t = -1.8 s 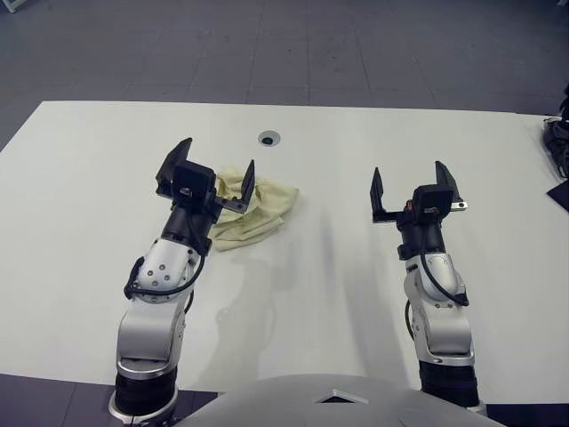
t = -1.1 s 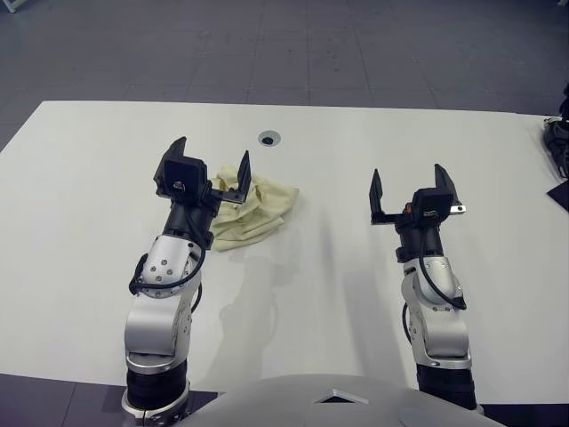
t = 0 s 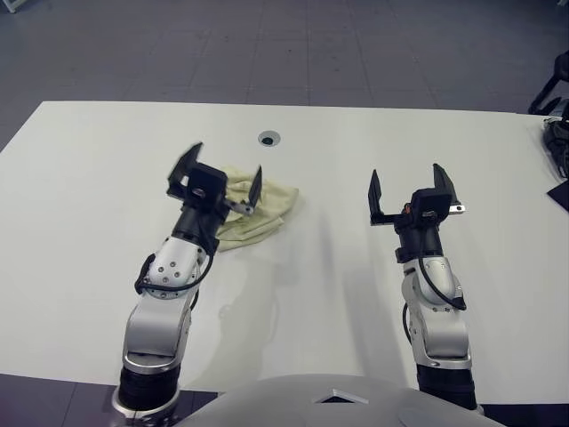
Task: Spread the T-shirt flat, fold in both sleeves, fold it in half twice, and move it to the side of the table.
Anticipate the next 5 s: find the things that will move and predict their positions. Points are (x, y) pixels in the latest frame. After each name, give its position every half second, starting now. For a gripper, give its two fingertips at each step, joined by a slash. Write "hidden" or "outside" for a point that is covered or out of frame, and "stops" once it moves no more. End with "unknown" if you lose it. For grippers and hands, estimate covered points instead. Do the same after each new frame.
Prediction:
pale yellow T-shirt: (244, 207) (244, 207) (244, 207) (244, 207) (244, 207) (261, 222) (288, 234) stops
left gripper: (202, 142)/(260, 165) (190, 165)/(229, 204) (212, 163)/(245, 206) (220, 155)/(252, 200) (188, 144)/(224, 181) (258, 188)/(259, 231) (304, 194)/(309, 245) (226, 130)/(264, 167) (164, 82)/(229, 107) (171, 100)/(234, 123) (178, 105)/(239, 128)
right gripper: (374, 169)/(434, 164) (376, 169)/(436, 164) (378, 165)/(439, 159) (379, 162)/(440, 155) (377, 165)/(437, 158) (379, 163)/(439, 157) (359, 161)/(417, 141) (331, 213)/(360, 178) (308, 253)/(314, 208) (311, 248)/(314, 209) (309, 243)/(307, 220)

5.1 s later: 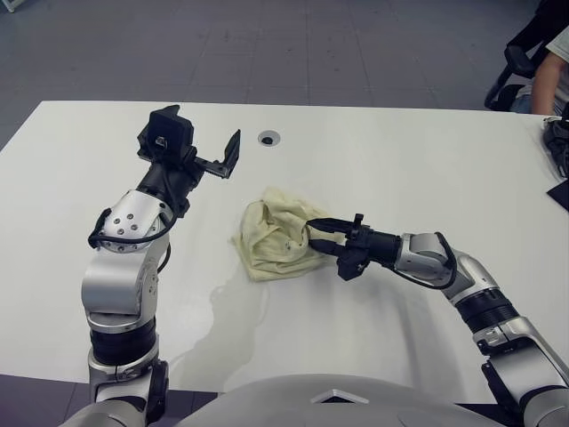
left gripper: (180, 105)/(240, 129) (178, 105)/(239, 128) (182, 109)/(241, 132) (182, 119)/(240, 145) (225, 166)/(263, 218) (252, 193)/(276, 240) (254, 205)/(268, 228) (246, 200)/(270, 235) (246, 207)/(267, 236) (252, 220)/(261, 231) (255, 222)/(259, 227)
right gripper: (309, 242)/(306, 222) (309, 248)/(311, 212) (307, 239)/(306, 218) (310, 228)/(308, 221) (331, 166)/(329, 161) (325, 168)/(322, 163) (323, 167)/(321, 162) (321, 166)/(318, 161) (318, 167)/(315, 161) stops

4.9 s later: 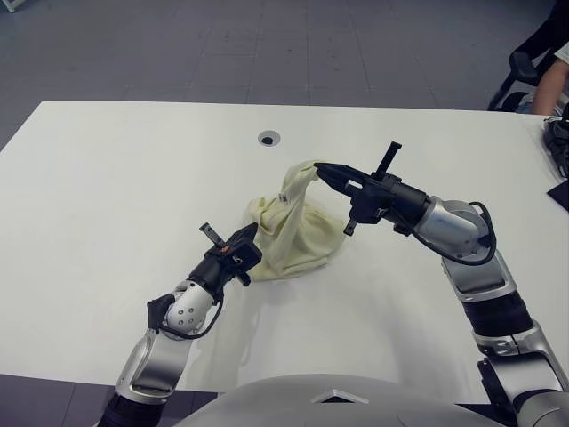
left gripper: (256, 222)/(258, 225) (251, 219)/(266, 235) (253, 217)/(268, 234) (255, 215)/(270, 233) (260, 216)/(270, 229) (245, 197)/(251, 205) (234, 183)/(236, 189) (244, 193)/(245, 199) (250, 199)/(250, 205) (248, 194)/(248, 200) (248, 188)/(249, 193)
right gripper: (316, 169)/(314, 164) (316, 169)/(313, 164) (317, 168)/(314, 162) (318, 167)/(316, 161) (318, 166)/(317, 160) (323, 179)/(321, 173) (327, 192)/(327, 185) (333, 211)/(341, 192) (336, 219)/(344, 202) (336, 220)/(345, 206) (332, 227)/(353, 201)

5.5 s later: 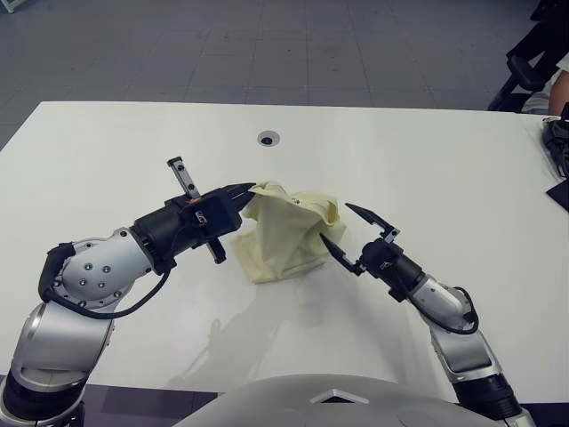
pale yellow T-shirt: (287, 230) (287, 230) (286, 230) (286, 230) (288, 230) (292, 200) (298, 162) (306, 146) (314, 130) (318, 144) (318, 205)
left gripper: (256, 183)/(256, 189) (256, 183)/(256, 189) (256, 182)/(256, 188) (256, 181)/(256, 187) (256, 184)/(256, 190) (232, 145)/(234, 151) (216, 95)/(218, 102) (229, 77)/(230, 84) (243, 60)/(243, 67) (249, 82)/(249, 92) (244, 164)/(243, 183)
right gripper: (320, 233)/(345, 204) (320, 231)/(342, 206) (320, 230)/(339, 209) (323, 226)/(338, 212) (333, 217)/(341, 210) (360, 154)/(364, 147) (385, 91)/(390, 82) (397, 77)/(401, 68) (409, 63)/(413, 54) (413, 83)/(417, 72) (404, 156)/(409, 137)

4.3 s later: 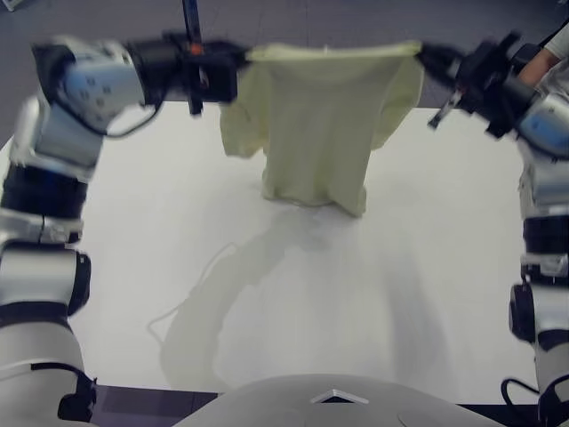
pale yellow T-shirt: (318, 120) (318, 180) (318, 241) (319, 288) (322, 284) (325, 280) (327, 274) (328, 267) (333, 261) stops
left gripper: (251, 49)/(251, 56) (246, 131)/(245, 147) (241, 214)/(240, 237) (238, 268)/(238, 300) (244, 211)/(248, 250) (250, 155)/(258, 201) (256, 138)/(263, 185) (262, 133)/(266, 178) (223, 47)/(252, 93) (222, 134)/(250, 181) (221, 220)/(249, 269)
right gripper: (416, 54)/(420, 45) (407, 127)/(412, 111) (398, 200)/(405, 176) (389, 253)/(398, 223) (377, 230)/(391, 195) (366, 207)/(384, 167) (366, 191)/(387, 150) (370, 177)/(394, 136) (381, 121)/(423, 83) (392, 182)/(424, 140) (402, 242)/(425, 197)

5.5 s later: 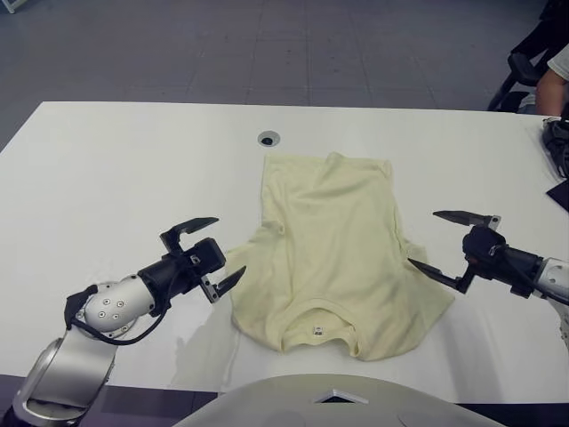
pale yellow T-shirt: (333, 261) (330, 264) (326, 268) (313, 267) (310, 267) (310, 267) (310, 267) (310, 267) (310, 267) (315, 267) (320, 267)
left gripper: (220, 219)/(246, 265) (217, 233)/(238, 276) (202, 245)/(223, 288) (190, 201)/(233, 239) (155, 198)/(201, 201) (155, 257)/(187, 237) (164, 279)/(184, 265) (170, 276)/(183, 266) (176, 271)/(187, 261) (214, 260)/(222, 255) (261, 247)/(265, 248)
right gripper: (407, 258)/(433, 213) (426, 277)/(443, 230) (431, 283)/(447, 237) (409, 234)/(435, 190) (406, 209)/(445, 170) (413, 202)/(459, 167) (411, 203)/(458, 167) (407, 204)/(452, 168) (402, 207)/(445, 170) (400, 208)/(442, 172) (399, 210)/(441, 174)

